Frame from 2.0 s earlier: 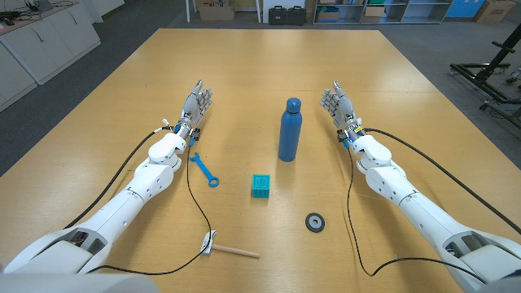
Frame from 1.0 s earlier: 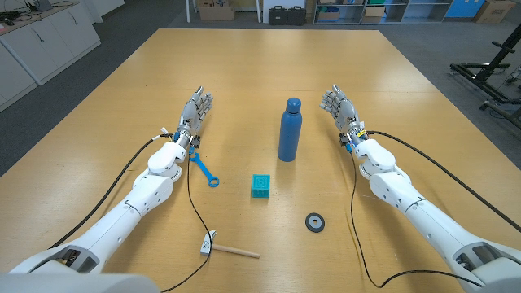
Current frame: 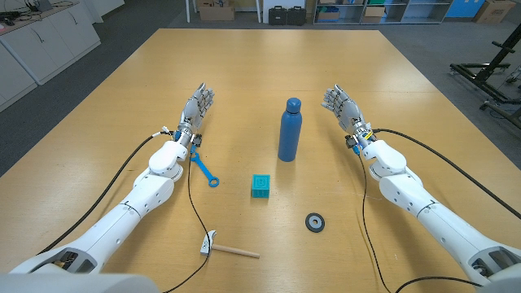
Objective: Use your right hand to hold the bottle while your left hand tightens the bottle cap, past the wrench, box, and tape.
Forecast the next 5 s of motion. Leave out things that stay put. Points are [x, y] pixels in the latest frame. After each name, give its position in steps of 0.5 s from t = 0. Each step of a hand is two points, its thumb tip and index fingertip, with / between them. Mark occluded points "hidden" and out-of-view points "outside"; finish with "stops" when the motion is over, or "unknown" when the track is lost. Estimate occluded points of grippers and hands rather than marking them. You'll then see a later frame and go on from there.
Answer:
right robot hand: [336, 85]/[327, 90] [333, 91]/[325, 93] [329, 97]/[323, 98] [325, 103]/[320, 103] [319, 107]/[315, 107] [316, 110]/[312, 110] [312, 117]/[311, 112] [303, 126]/[310, 113] [297, 131]/[308, 114] [292, 132]/[304, 114] [288, 134]/[302, 116]

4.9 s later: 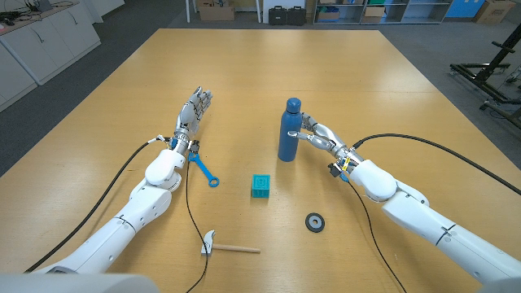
blue bottle: [290, 131] [290, 131] [290, 131] [290, 131] [288, 131] [284, 131] [281, 131] [279, 130] [280, 129] [283, 127] [286, 123]
right robot hand: [288, 133]/[302, 115] [285, 137]/[300, 119] [283, 140]/[297, 123] [280, 142]/[295, 127] [276, 142]/[291, 130] [272, 142]/[286, 130] [269, 141]/[283, 128] [267, 140]/[281, 127] [269, 138]/[281, 125] [273, 135]/[283, 123] [274, 133]/[285, 118]

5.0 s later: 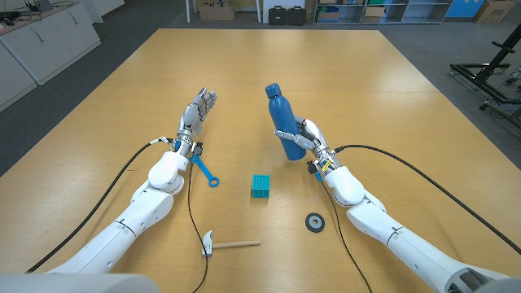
left robot hand: [205, 88]/[214, 92] [204, 86]/[213, 89] [202, 84]/[212, 85] [206, 82]/[215, 80] [217, 83]/[222, 78] [222, 89]/[223, 80] [224, 93]/[222, 80] [228, 97]/[226, 80] [231, 100]/[231, 82] [232, 101]/[235, 83] [235, 102]/[239, 86]

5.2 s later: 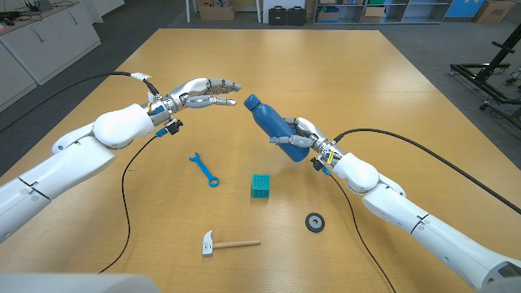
left robot hand: [236, 103]/[241, 87] [243, 104]/[248, 88] [248, 103]/[253, 88] [250, 103]/[254, 89] [252, 103]/[255, 90] [252, 103]/[258, 91] [252, 104]/[258, 93] [254, 104]/[259, 96] [255, 105]/[256, 98] [253, 107]/[251, 98] [253, 107]/[251, 97]

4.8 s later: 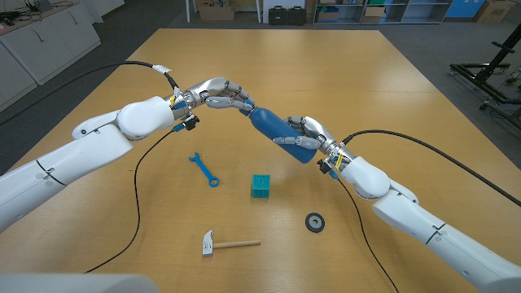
blue bottle: [278, 132] [278, 131] [270, 136] [270, 136] [270, 137] [275, 135] [279, 133] [288, 128] stops
left robot hand: [252, 108]/[250, 98] [255, 105]/[254, 96] [260, 99]/[262, 95] [263, 98]/[268, 92] [266, 97]/[273, 88] [260, 91]/[264, 82] [253, 86]/[255, 76] [247, 90]/[249, 81] [248, 94]/[251, 87] [251, 97]/[257, 90] [254, 99]/[261, 91]
right robot hand: [274, 140]/[281, 120] [274, 139]/[280, 120] [270, 142]/[274, 122] [270, 143]/[274, 123] [270, 143]/[274, 123] [273, 142]/[278, 121] [276, 140]/[282, 120] [282, 136]/[290, 116] stops

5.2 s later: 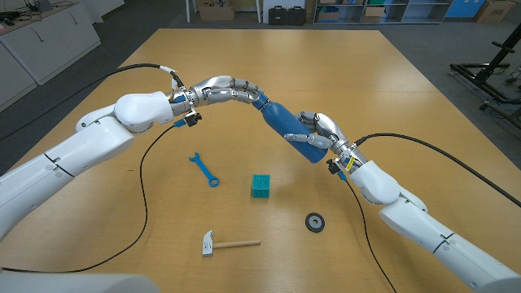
left robot hand: [255, 99]/[263, 92] [260, 101]/[262, 93] [264, 101]/[264, 92] [265, 101]/[266, 90] [268, 97]/[271, 90] [271, 95]/[277, 90] [269, 98]/[276, 92] [264, 100]/[271, 90] [263, 94]/[269, 87] [263, 87]/[268, 84] [264, 75]/[268, 85]
right robot hand: [284, 136]/[293, 116] [284, 138]/[293, 116] [286, 136]/[294, 116] [289, 134]/[296, 115] [290, 131]/[295, 115] [291, 130]/[293, 115] [296, 126]/[296, 113] [301, 122]/[299, 110] [300, 123]/[298, 111] stops

